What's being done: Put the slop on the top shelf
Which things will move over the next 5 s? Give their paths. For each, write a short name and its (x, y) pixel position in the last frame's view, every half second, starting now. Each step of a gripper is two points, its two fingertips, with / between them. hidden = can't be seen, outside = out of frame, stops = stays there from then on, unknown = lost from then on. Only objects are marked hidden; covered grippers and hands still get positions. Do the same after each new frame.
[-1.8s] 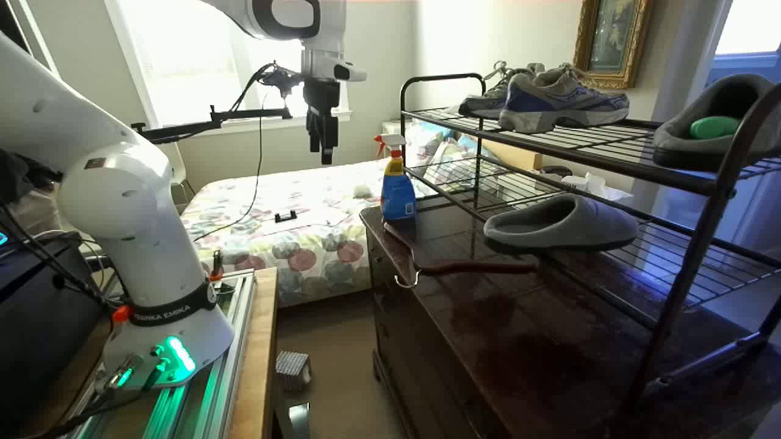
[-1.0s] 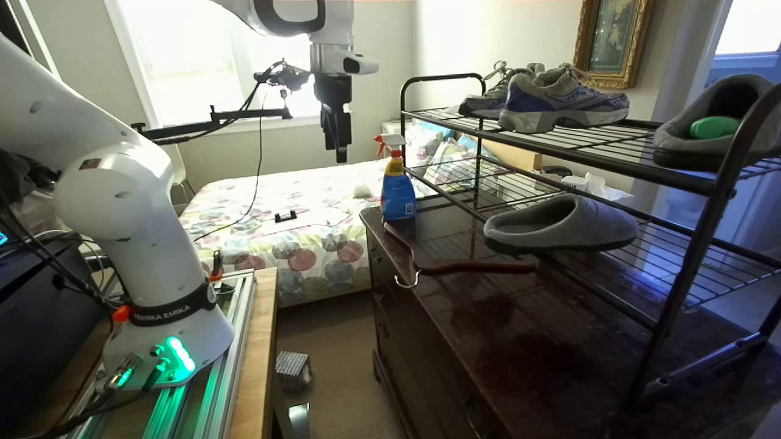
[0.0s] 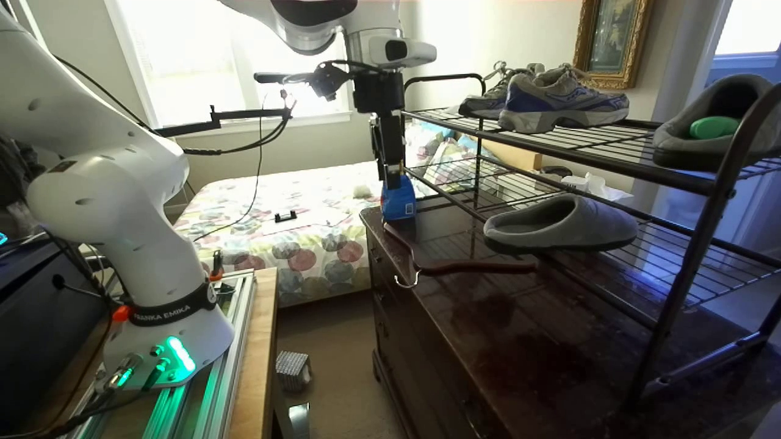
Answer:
gripper: (395, 189)/(387, 181) (410, 191)/(397, 177) (434, 201)/(407, 182) (452, 197)/(421, 180) (490, 215)/(460, 191) (524, 233)/(497, 202) (527, 248)/(500, 216) (550, 237)/(518, 205) (563, 241)/(531, 208) (590, 251)/(559, 217) (599, 256)/(584, 240)

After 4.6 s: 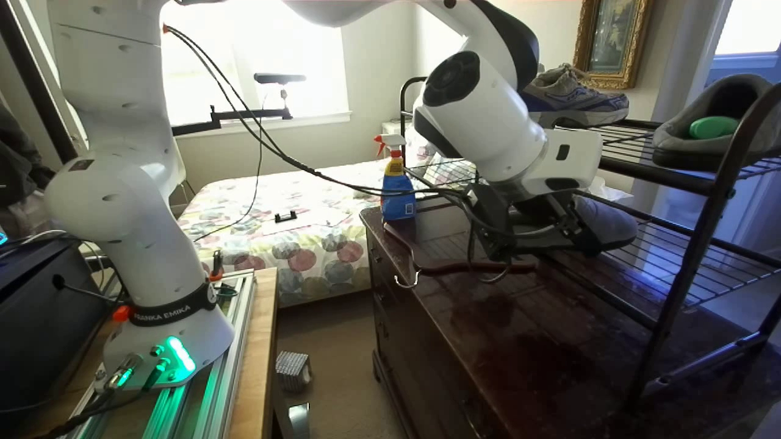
grey slipper: (563, 226) (557, 230) (551, 235) (534, 245) (473, 274) (433, 277) (415, 212) (425, 143) (436, 75) (454, 17) (472, 15)
gripper: (592, 254)/(564, 224) (600, 253)/(588, 241) (597, 255)/(595, 253) (566, 266)/(564, 263) (504, 307)/(502, 304) (460, 326)/(459, 323) (428, 243)/(428, 240) (397, 137)/(398, 134) (415, 96)/(415, 95) (494, 25)/(492, 24) (506, 24)/(504, 23)

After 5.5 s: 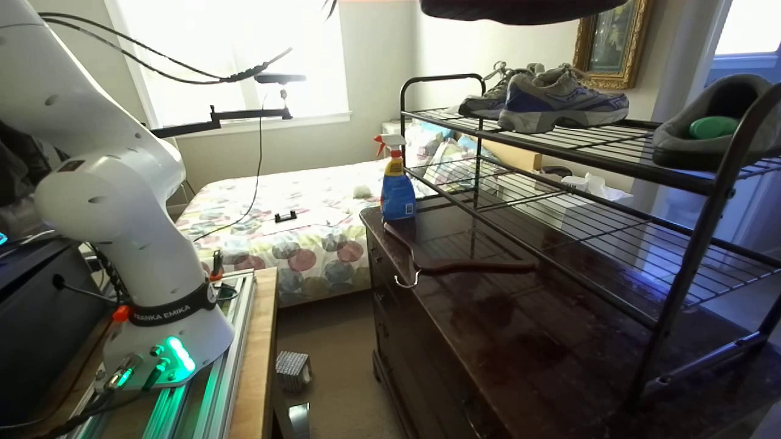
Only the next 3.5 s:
grey slipper: (525, 2) (565, 4) (604, 10) (629, 10) (632, 45) (631, 71) (629, 91) (626, 111)
gripper: outside outside (658, 4)/(654, 4) (672, 9)/(669, 9) (678, 55)/(675, 54) (664, 92)/(661, 90) (675, 123)/(672, 121) (672, 136)/(658, 125)

